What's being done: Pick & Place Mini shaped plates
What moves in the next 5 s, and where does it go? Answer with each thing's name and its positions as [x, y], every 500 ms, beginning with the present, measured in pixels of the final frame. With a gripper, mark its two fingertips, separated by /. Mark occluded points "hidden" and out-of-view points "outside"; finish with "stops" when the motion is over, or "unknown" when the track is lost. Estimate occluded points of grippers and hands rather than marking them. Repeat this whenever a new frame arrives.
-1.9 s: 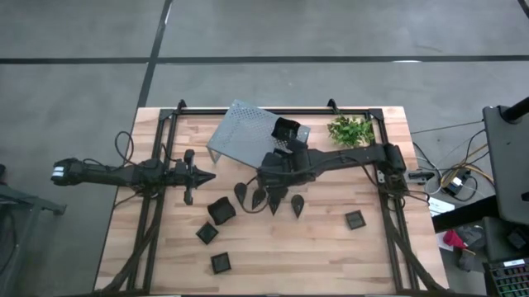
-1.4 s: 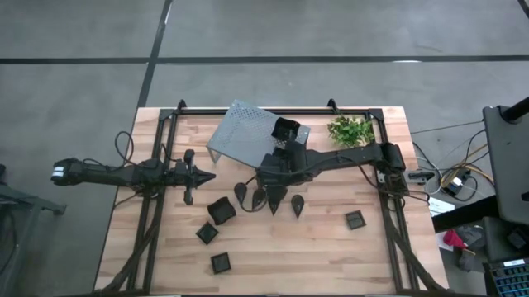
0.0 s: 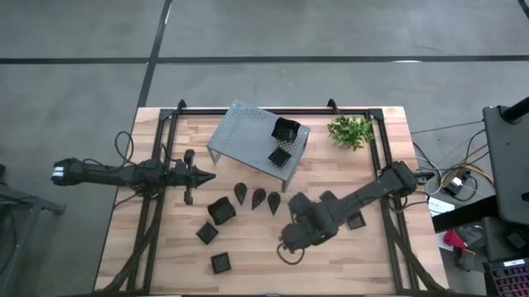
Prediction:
robot's right gripper: [305, 217]/[307, 215] [338, 229]/[340, 227] [344, 231]/[346, 230] [344, 229]/[348, 226] [345, 228]/[349, 225] [348, 226]/[351, 224] [343, 225]/[343, 225] [308, 216]/[308, 216] [287, 192]/[287, 192] [279, 164]/[279, 164] [280, 159]/[280, 159]

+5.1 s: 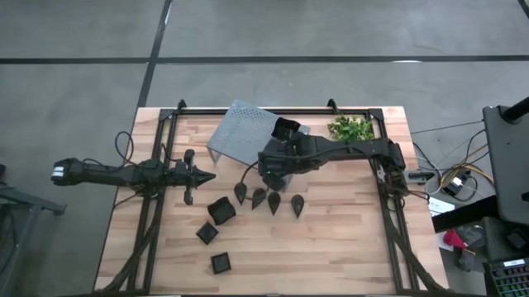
robot's right gripper: [280, 160]/[280, 160] [281, 160]/[281, 160] [280, 160]/[280, 160] [279, 160]/[280, 159] [277, 165]/[278, 163] [272, 187]/[273, 184] [279, 208]/[279, 206] [295, 216]/[296, 214] [300, 214]/[302, 213] [305, 211]/[307, 211] [301, 210]/[304, 210]

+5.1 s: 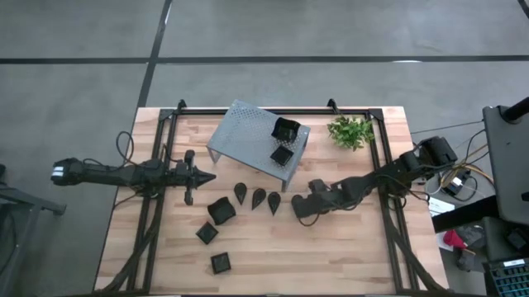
black teardrop mini plate: [298, 205] [298, 205] [297, 205] [296, 205] [290, 207] [279, 200] [270, 176] [261, 152] [254, 143] [251, 146] [253, 149]
robot's right gripper: [300, 210]/[304, 209] [300, 208]/[304, 207] [299, 208]/[303, 207] [299, 208]/[301, 208] [298, 208]/[298, 208] [279, 210]/[279, 210] [267, 187]/[267, 187] [265, 149]/[265, 149] [255, 145]/[255, 145] [258, 149]/[258, 149] [259, 149]/[259, 149]

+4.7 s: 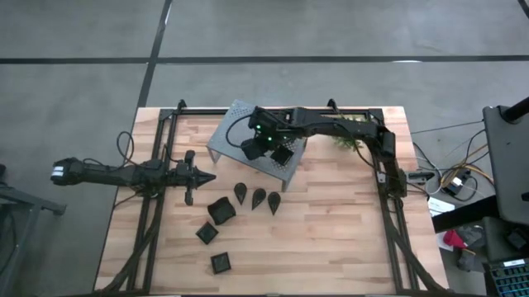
robot's right gripper: [257, 148]/[257, 148] [260, 149]/[260, 149] [258, 149]/[260, 148] [257, 151]/[261, 148] [258, 176]/[260, 173] [263, 204]/[266, 201] [271, 219]/[274, 218] [278, 218]/[281, 218] [274, 212]/[276, 212] [272, 208]/[275, 209] [275, 207]/[277, 208]

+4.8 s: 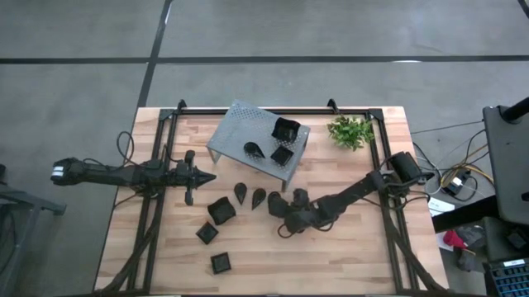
black teardrop mini plate: [274, 202] [273, 202] [272, 201] [271, 202] [268, 207] [268, 197] [272, 177] [262, 163] [252, 150] [247, 143] [250, 146]
robot's right gripper: [274, 208]/[276, 209] [274, 208]/[276, 209] [274, 203]/[276, 205] [274, 203]/[275, 203] [274, 205]/[274, 205] [273, 215]/[273, 215] [282, 178]/[282, 178] [273, 135]/[273, 135] [254, 135]/[254, 135] [256, 144]/[256, 144] [257, 147]/[257, 147]

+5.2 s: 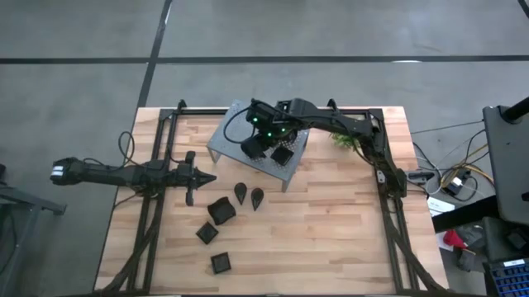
robot's right gripper: [257, 148]/[257, 148] [259, 149]/[259, 149] [258, 148]/[258, 148] [254, 147]/[258, 145] [251, 160]/[254, 157] [251, 192]/[253, 190] [257, 220]/[261, 220] [259, 225]/[261, 225] [260, 221]/[261, 221] [251, 216]/[253, 216] [253, 213]/[260, 215]

